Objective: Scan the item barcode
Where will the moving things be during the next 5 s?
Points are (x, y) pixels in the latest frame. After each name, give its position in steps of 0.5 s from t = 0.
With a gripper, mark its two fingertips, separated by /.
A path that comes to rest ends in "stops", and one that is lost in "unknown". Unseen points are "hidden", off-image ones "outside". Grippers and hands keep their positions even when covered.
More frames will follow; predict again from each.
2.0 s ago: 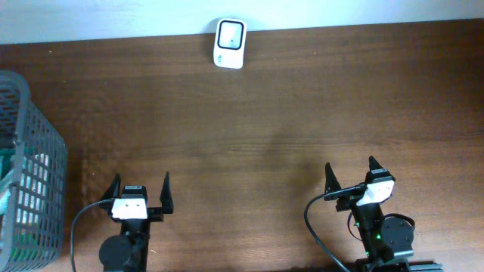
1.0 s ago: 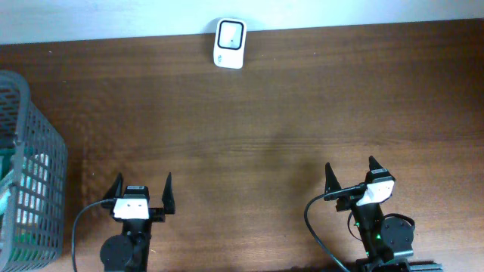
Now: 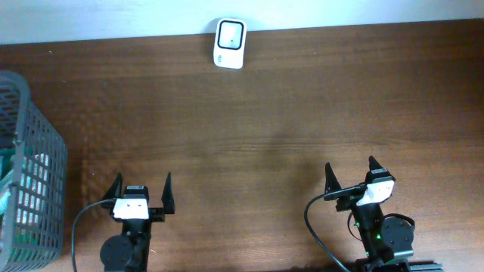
light teal wipes packet: (8, 189) (8, 189) (8, 189) (8, 189) (8, 189) (8, 189) (8, 189) (3, 129) (63, 112) (167, 150) (188, 157)
robot's left gripper: (125, 171)/(167, 174) (113, 159)/(159, 162) (108, 105)/(155, 111) outside/(21, 89) outside outside/(25, 170) (12, 183)/(23, 178) outside (135, 100)/(140, 100) (173, 122)/(206, 129) (14, 88)/(48, 72)

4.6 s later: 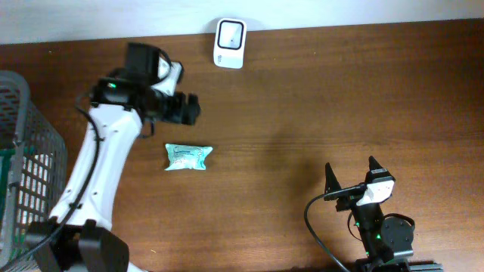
jar with green lid: (24, 237) (24, 237) (24, 237) (24, 237) (24, 237) hidden (47, 96) (210, 106) (265, 134) stops
white tube with gold cap: (32, 189) (32, 189) (32, 189) (32, 189) (34, 186) (35, 178) (35, 178) (35, 178) (35, 178) (35, 178) hidden
robot's left gripper: (164, 104)/(199, 110) outside/(2, 92) outside/(13, 186) (7, 258)/(22, 221) (25, 261)/(36, 234) outside (31, 69)/(53, 53) (211, 91)/(231, 90) (263, 125)/(281, 128) (217, 60)/(252, 61) outside/(36, 37)

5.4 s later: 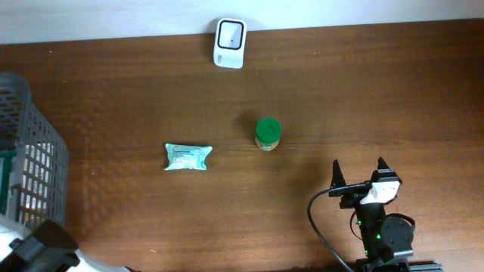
light teal wipes packet: (188, 157) (188, 157) (188, 157) (188, 157) (188, 157) (188, 157) (198, 161) stops
white tube with gold cap: (35, 178) (35, 178) (29, 178) (57, 163) (134, 127) (156, 138) (173, 141) (165, 143) stops
robot's left gripper: outside (8, 186)/(35, 170) (43, 180)/(53, 175) outside (129, 91)/(129, 91) (163, 141)/(163, 141) (177, 140)/(177, 140) (91, 66)/(129, 59) outside outside outside

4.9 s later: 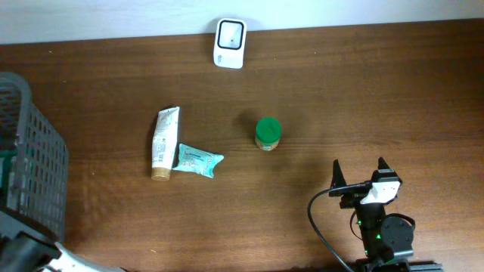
small orange pack: hidden hidden hidden hidden (141, 150) hidden hidden (203, 121) stops
robot's left gripper: outside outside outside (94, 113)/(94, 113) (144, 139)/(144, 139) (208, 108)/(208, 108) (149, 60)/(191, 75) outside outside/(23, 186) (3, 202)/(32, 189) (17, 191)/(17, 191)

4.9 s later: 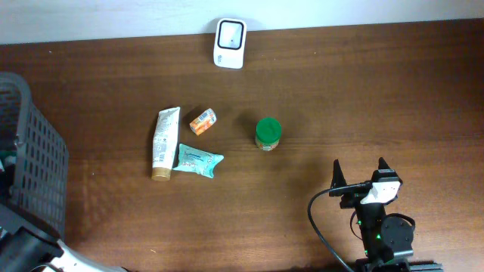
light teal wipes packet: (198, 161) (198, 161) (198, 161) (198, 161) (217, 166) (232, 170) stops
white tube with gold cap: (165, 143) (165, 143) (165, 143) (165, 143) (188, 148) (204, 151) stops
small orange pack: (203, 121) (203, 121) (203, 121) (203, 121) (219, 124) (230, 126) stops
large green and white pouch: (6, 189) hidden hidden (138, 119) (163, 148) (172, 154) (167, 154) stops
robot's left gripper: (18, 191)/(19, 191) outside (11, 45)/(11, 45) (143, 105)/(143, 105) (175, 134)/(175, 134) (202, 130)/(202, 130) (167, 126)/(187, 117) (119, 93)/(158, 93) (109, 81)/(148, 89) stops
robot's right gripper: (338, 162)/(377, 160) (338, 162)/(377, 160) (338, 162)/(377, 160) (338, 162)/(377, 160) (338, 162)/(377, 160) (338, 162)/(377, 160) (338, 162)/(377, 160) (338, 162)/(377, 160) (338, 159)/(378, 154) (338, 112)/(382, 106) (273, 84)/(304, 77)

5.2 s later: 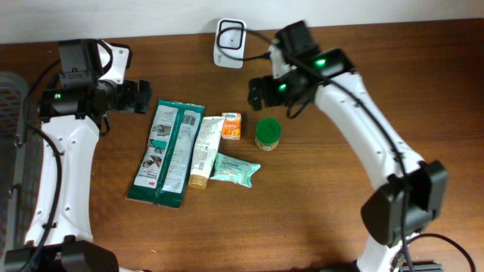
jar with green lid: (268, 134) (268, 134) (268, 134) hidden hidden hidden hidden hidden (351, 110) (368, 118) hidden
robot's right gripper: (251, 99)/(286, 95) (252, 129)/(281, 129) (256, 132)/(278, 132) (234, 113)/(250, 107) (227, 55)/(242, 43) (231, 16)/(238, 0) (236, 15)/outside (275, 42)/(291, 35) (363, 102)/(378, 105) (356, 107)/(375, 112) (300, 75)/(331, 80)

